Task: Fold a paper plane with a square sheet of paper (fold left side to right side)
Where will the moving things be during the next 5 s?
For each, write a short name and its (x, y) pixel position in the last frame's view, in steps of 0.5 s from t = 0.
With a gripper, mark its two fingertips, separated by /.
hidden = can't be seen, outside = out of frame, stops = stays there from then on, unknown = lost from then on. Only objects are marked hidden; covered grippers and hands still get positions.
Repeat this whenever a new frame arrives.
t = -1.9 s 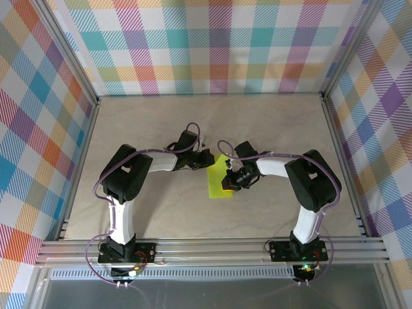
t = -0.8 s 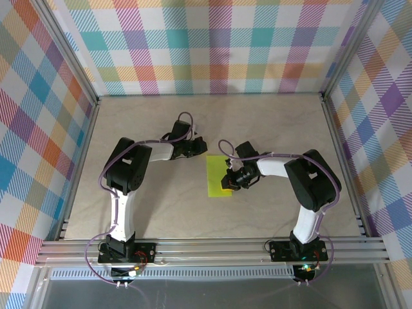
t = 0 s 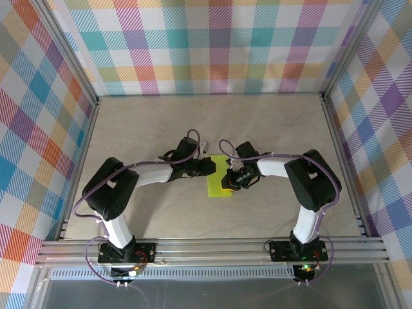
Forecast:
robot's left gripper: (215, 168)/(215, 168) (211, 174)/(211, 174) (212, 175)/(212, 175) (212, 176)/(212, 176) (212, 176)/(212, 176) (212, 176)/(213, 176) (210, 174)/(213, 174) (217, 180)/(228, 188) (224, 187)/(234, 200) (227, 187)/(231, 193) (228, 191)/(228, 191)
robot's right gripper: (223, 190)/(223, 190) (222, 190)/(223, 190) (228, 181)/(235, 183) (227, 192)/(233, 194) (226, 186)/(230, 188) (226, 173)/(229, 175) (228, 177)/(229, 177) (229, 177)/(229, 177) (228, 177)/(228, 177) (228, 176)/(228, 176) (226, 170)/(228, 172)

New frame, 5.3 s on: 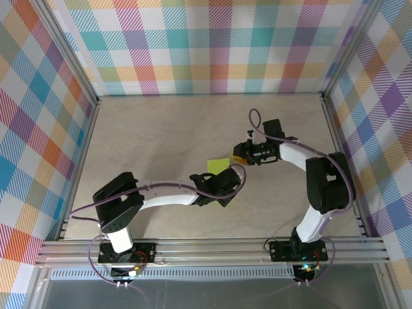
robot's left gripper: (227, 188)/(227, 188) (220, 184)/(220, 184) (219, 184)/(219, 184) (218, 183)/(218, 183) (216, 184)/(217, 184) (215, 183)/(215, 183) stops
robot's right gripper: (232, 156)/(236, 159) (239, 178)/(239, 178) (229, 191)/(229, 191) (229, 194)/(229, 194) (230, 193)/(230, 193) (230, 192)/(230, 193) (230, 193)/(230, 193) (230, 193)/(230, 193) (230, 192)/(230, 193) (224, 185)/(224, 185) (218, 188)/(219, 188)

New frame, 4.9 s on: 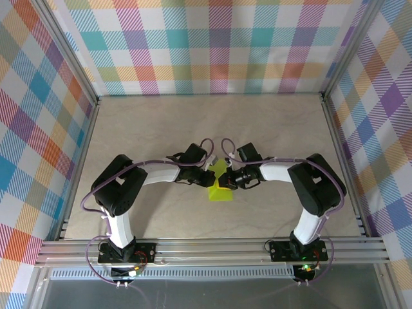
robot's left gripper: (213, 181)/(213, 181) (213, 181)/(213, 181) (211, 180)/(214, 181) (210, 184)/(210, 184) (218, 195)/(218, 195) stops

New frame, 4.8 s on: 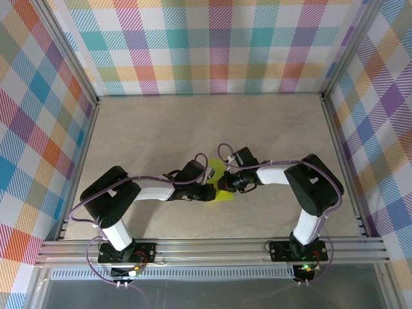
robot's left gripper: (215, 196)/(215, 196) (215, 196)/(215, 196) (215, 196)/(215, 196) (215, 196)/(216, 196) (216, 195)/(216, 195) (221, 190)/(221, 190) (220, 192)/(220, 192) (217, 196)/(217, 196) (214, 199)/(214, 199) (207, 202)/(209, 202) (210, 190)/(211, 190)
robot's right gripper: (218, 189)/(218, 189) (219, 188)/(220, 188) (228, 179)/(228, 179) (233, 172)/(233, 172) (222, 183)/(223, 183) (223, 184)/(223, 184) (222, 184)/(223, 184) (223, 184)/(223, 184) (223, 184)/(223, 184) (222, 183)/(223, 183) (220, 176)/(221, 176)

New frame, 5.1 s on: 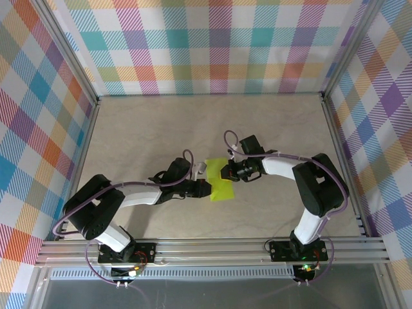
robot's left gripper: (213, 190)/(213, 190) (216, 191)/(216, 191) (214, 194)/(214, 194) (214, 194)/(214, 194) (213, 194)/(214, 194) (214, 194)/(214, 194) (206, 176)/(214, 176) (205, 180)/(213, 180) (209, 181)/(212, 182) (211, 177)/(211, 177) (210, 176)/(210, 176)
robot's right gripper: (221, 178)/(221, 178) (222, 181)/(222, 181) (217, 186)/(218, 186) (217, 192)/(217, 192) (218, 192)/(218, 192) (223, 185)/(224, 185) (232, 175)/(237, 176) (229, 171)/(239, 176) (229, 172)/(238, 176) (227, 171)/(235, 176) (220, 172)/(227, 178)

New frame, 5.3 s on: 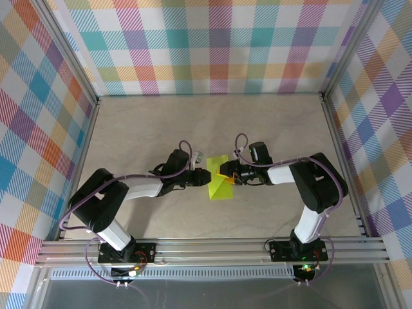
lime green paper: (220, 178) (220, 176) (223, 140) (221, 135) (220, 136) (221, 135) (210, 133) (192, 156) (194, 175) (206, 179) (210, 180)
robot's left gripper: (208, 177)/(211, 177) (194, 169)/(205, 170) (189, 155)/(200, 156) (207, 151)/(213, 152) (212, 148)/(215, 148) (212, 150)/(212, 150) (202, 148)/(202, 148) (187, 166)/(187, 166) (194, 183)/(194, 184) (209, 187)/(216, 190) (208, 176)/(222, 178)
robot's right gripper: (218, 173)/(223, 177) (220, 174)/(220, 174) (227, 143)/(227, 143) (224, 136)/(224, 136) (223, 136)/(223, 136) (225, 138)/(227, 140) (244, 152)/(260, 153) (262, 154)/(286, 156) (269, 155)/(292, 159) (265, 158)/(287, 161) (257, 160)/(276, 163)

